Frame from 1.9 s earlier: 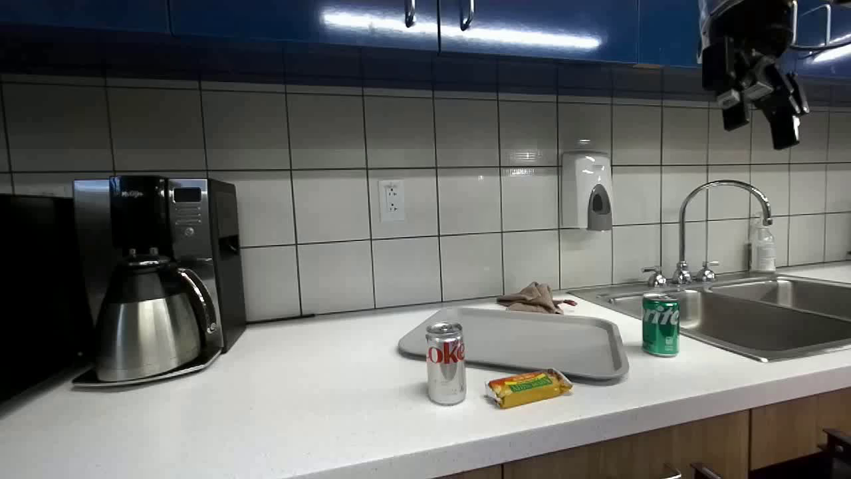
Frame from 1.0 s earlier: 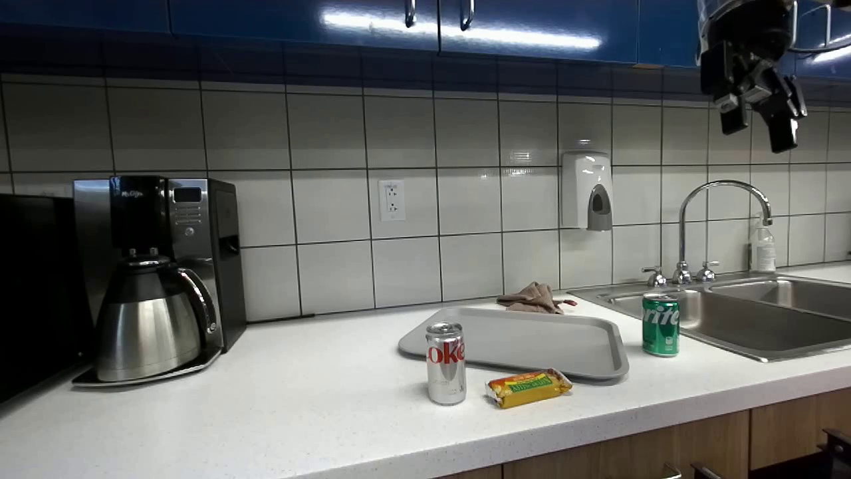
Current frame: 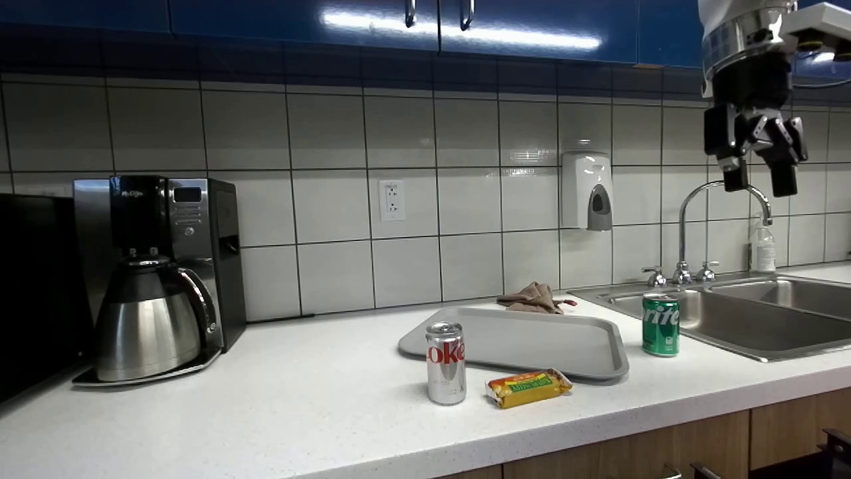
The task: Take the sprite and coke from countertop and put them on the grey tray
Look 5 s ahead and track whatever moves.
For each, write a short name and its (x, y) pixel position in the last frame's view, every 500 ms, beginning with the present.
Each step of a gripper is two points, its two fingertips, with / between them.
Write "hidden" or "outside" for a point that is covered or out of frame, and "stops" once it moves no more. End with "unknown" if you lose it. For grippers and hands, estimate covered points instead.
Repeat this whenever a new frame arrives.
gripper: (782, 195)/(741, 190) (792, 226)/(748, 227) (788, 251)/(741, 255) (776, 274)/(727, 280) (767, 296)/(717, 304) (762, 305)/(711, 315) (749, 305)/(699, 314) (736, 306)/(687, 315) (715, 311)/(668, 319) (701, 314)/(656, 322) (690, 316)/(646, 325)

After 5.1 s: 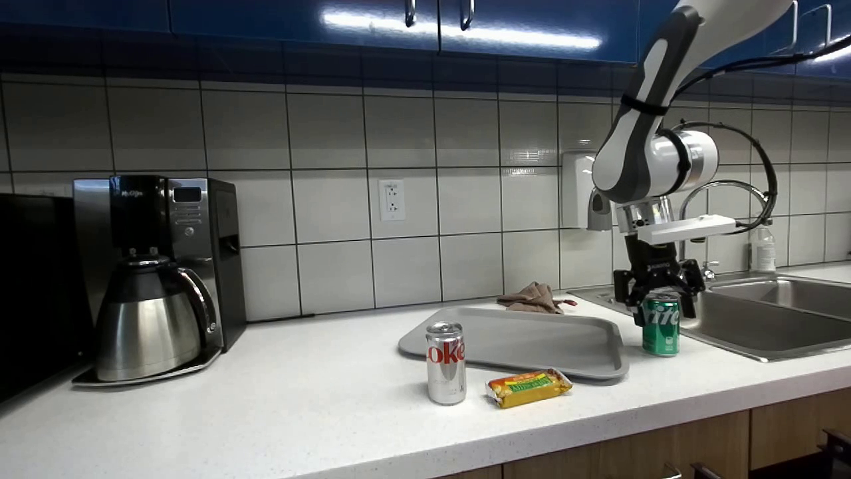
green Sprite can: (661, 325) (661, 325) (658, 325) (655, 313) (646, 295) (631, 288) (611, 288) (594, 295) (586, 305) (585, 315) (584, 319)
gripper: (687, 317)/(644, 326) (682, 321)/(642, 329) (676, 324)/(646, 330) (671, 314)/(641, 320) (664, 296)/(634, 301) (646, 292)/(617, 296) (625, 289)/(597, 294) (607, 296)/(581, 300) (600, 307)/(574, 312) (600, 315)/(574, 321) (602, 313)/(569, 320)

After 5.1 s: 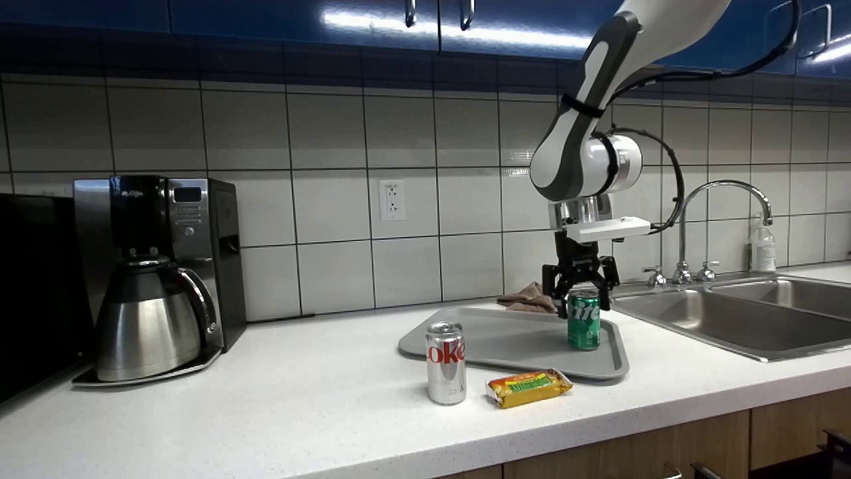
gripper: (603, 310)/(566, 318) (599, 299)/(563, 307) (594, 278)/(558, 285) (592, 260)/(553, 265) (585, 241)/(545, 245) (584, 240)/(543, 243) (584, 241)/(543, 244) (560, 234)/(519, 239) (532, 229)/(490, 234) (503, 230)/(458, 237) (495, 250)/(450, 258)

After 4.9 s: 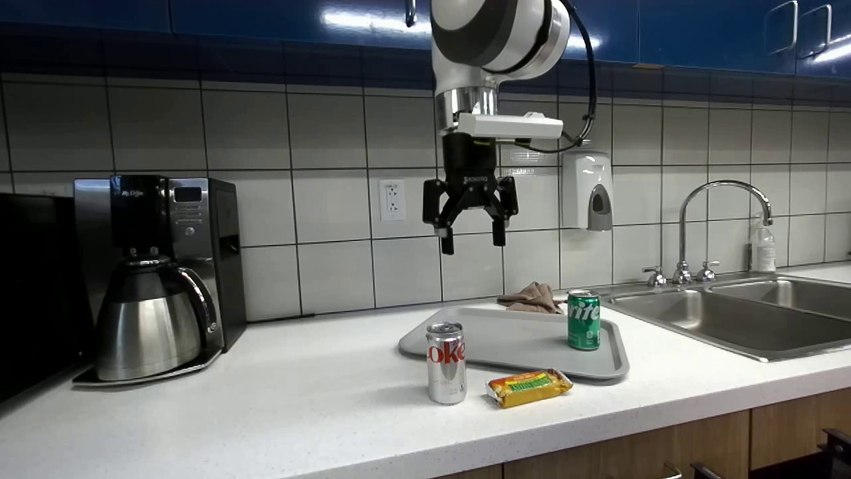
gripper: (496, 244)/(452, 252) (486, 260)/(441, 269) (472, 274)/(426, 283) (458, 284)/(412, 292) (454, 295)/(408, 304) (456, 308)/(410, 318) (463, 321)/(417, 333) (465, 333)/(420, 346) (465, 344)/(420, 358) (462, 354)/(426, 365) (459, 356)/(429, 365)

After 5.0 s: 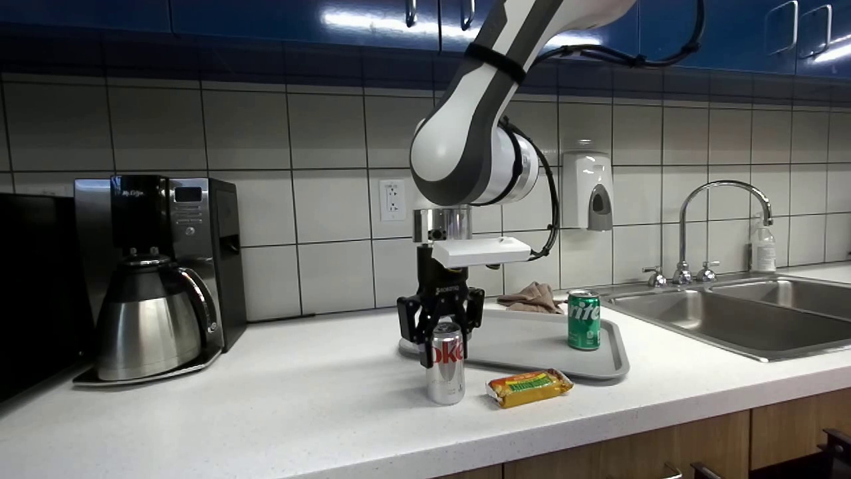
silver Diet Coke can: (444, 363) (439, 351) (434, 332) (439, 321) (453, 315) (466, 314) (475, 316) (480, 322) stops
gripper: (459, 356)/(429, 365) (454, 346)/(424, 354) (446, 326)/(416, 334) (452, 317)/(423, 324) (465, 311)/(438, 318) (479, 311)/(452, 317) (488, 313)/(463, 319) (493, 318)/(468, 325) (499, 313)/(463, 322) (497, 304)/(459, 313) (494, 281)/(457, 290)

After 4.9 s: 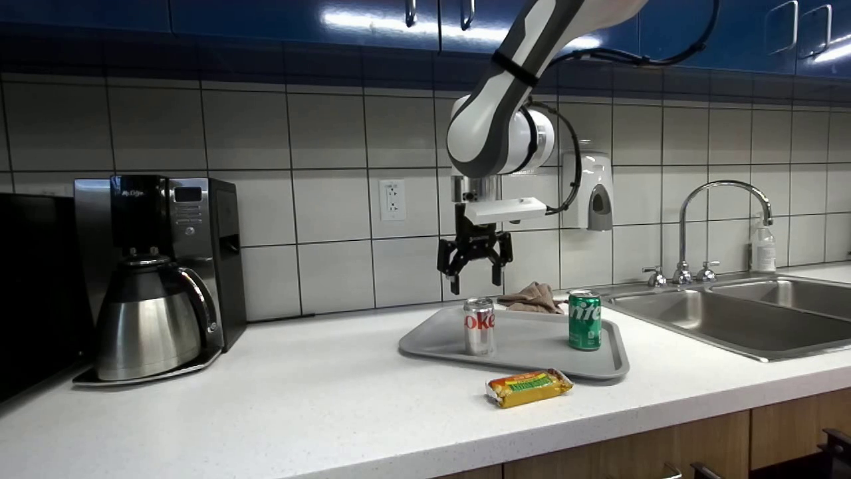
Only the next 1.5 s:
gripper: (494, 284)/(458, 293) (497, 260)/(461, 270) (510, 248)/(473, 261) (522, 236)/(481, 250)

